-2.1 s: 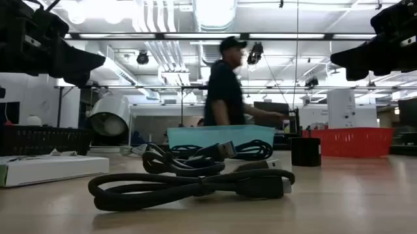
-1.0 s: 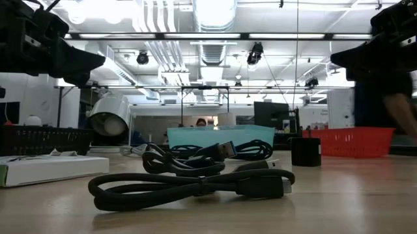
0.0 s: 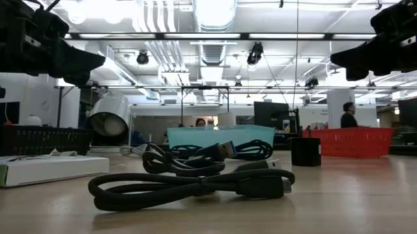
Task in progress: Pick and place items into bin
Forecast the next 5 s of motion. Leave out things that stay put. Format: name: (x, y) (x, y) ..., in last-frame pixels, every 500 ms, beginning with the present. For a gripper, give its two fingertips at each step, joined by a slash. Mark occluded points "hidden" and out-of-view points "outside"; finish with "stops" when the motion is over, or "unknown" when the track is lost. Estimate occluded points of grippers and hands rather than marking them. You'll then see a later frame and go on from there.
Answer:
robot's left gripper: (103, 63)/(103, 63) (103, 63)/(103, 63) (103, 63)/(103, 63) (103, 63)/(103, 63) (103, 63)/(103, 63) (105, 40)/(105, 40) (112, 47)/(105, 44) (116, 39)/(109, 33) stops
robot's right gripper: (331, 59)/(331, 59) (331, 59)/(331, 59) (331, 59)/(331, 59) (331, 59)/(331, 59) (331, 59)/(331, 59) (331, 36)/(330, 36) (320, 49)/(313, 56) (313, 52)/(297, 61) (299, 92)/(280, 96) (318, 121)/(289, 125) (322, 147)/(292, 146)

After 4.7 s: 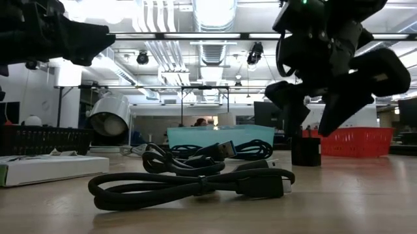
black cube charger: (306, 151) (307, 151) (304, 145) (290, 116) (309, 108) (328, 107) (341, 116) (348, 123) hidden hidden hidden
robot's left gripper: (116, 40)/(109, 33) (116, 40)/(109, 33) (116, 41)/(109, 34) (116, 41)/(109, 35) (116, 41)/(109, 34) (116, 37)/(109, 31) (115, 34)/(108, 27) (115, 33)/(108, 27) stops
robot's right gripper: (320, 134)/(290, 135) (315, 145)/(290, 144) (310, 149)/(294, 147) (293, 112)/(282, 112) (302, 97)/(298, 98) (324, 106)/(326, 106) (335, 116)/(342, 115) (343, 123)/(350, 123) (341, 123)/(351, 122) (323, 90)/(328, 94) (371, 31)/(360, 48)

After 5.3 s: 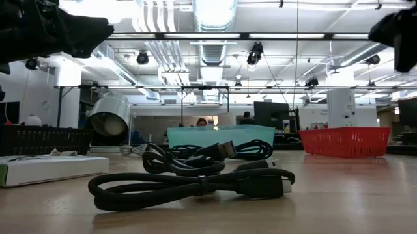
small blue charger: hidden hidden hidden hidden hidden hidden hidden (321, 127) (325, 124) (329, 121) (331, 119)
robot's right gripper: outside/(402, 74) outside outside outside outside outside outside (321, 124)/(327, 120) (315, 101)/(322, 98) (323, 110)/(330, 110) (327, 116)/(337, 115)

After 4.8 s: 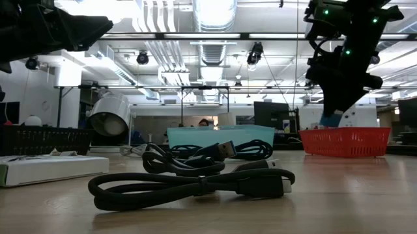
black cable with red tie: (222, 151) (222, 151) (222, 151) (222, 151) (222, 151) (221, 139) (219, 118) (222, 106) (224, 115) hidden hidden
robot's right gripper: (328, 116)/(336, 115) (320, 112)/(329, 112) (256, 76)/(257, 79) (241, 126)/(239, 127) (255, 151)/(250, 149) (251, 149)/(249, 149) (227, 106)/(226, 106) (239, 107)/(240, 106) (241, 114)/(242, 114) (237, 110)/(241, 111) (228, 85)/(228, 87)

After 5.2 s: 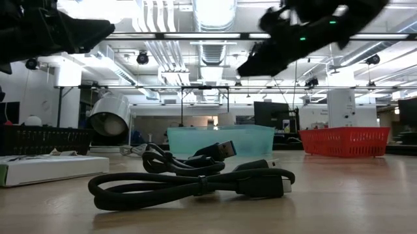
coiled white cable: (137, 150) (137, 150) (137, 150) (137, 150) (137, 150) (137, 150) (137, 146) (184, 111) hidden hidden hidden
robot's left gripper: (116, 29)/(110, 27) (120, 37)/(114, 35) (145, 73)/(141, 72) (149, 116)/(145, 121) (145, 139)/(139, 147) (149, 146)/(143, 153) (151, 144)/(150, 144) (204, 89)/(204, 89) (212, 103)/(212, 104) (216, 103)/(215, 108) (217, 98)/(215, 110)
robot's right gripper: (238, 72)/(239, 74) (275, 40)/(275, 41) (284, 34)/(283, 34) (282, 37)/(282, 36) (281, 38)/(281, 37) (281, 39)/(281, 39) (281, 40)/(281, 39) stops

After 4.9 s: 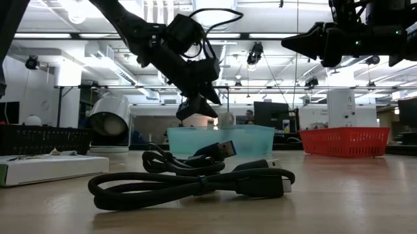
robot's left gripper: (217, 99)/(215, 110) (212, 97)/(209, 109) (195, 102)/(188, 111) (186, 103)/(176, 107) (177, 115)/(165, 119) (179, 113)/(168, 115) (183, 106)/(168, 102) (186, 114)/(171, 111) (184, 133)/(168, 134) (168, 137)/(144, 131) (165, 165)/(145, 166)

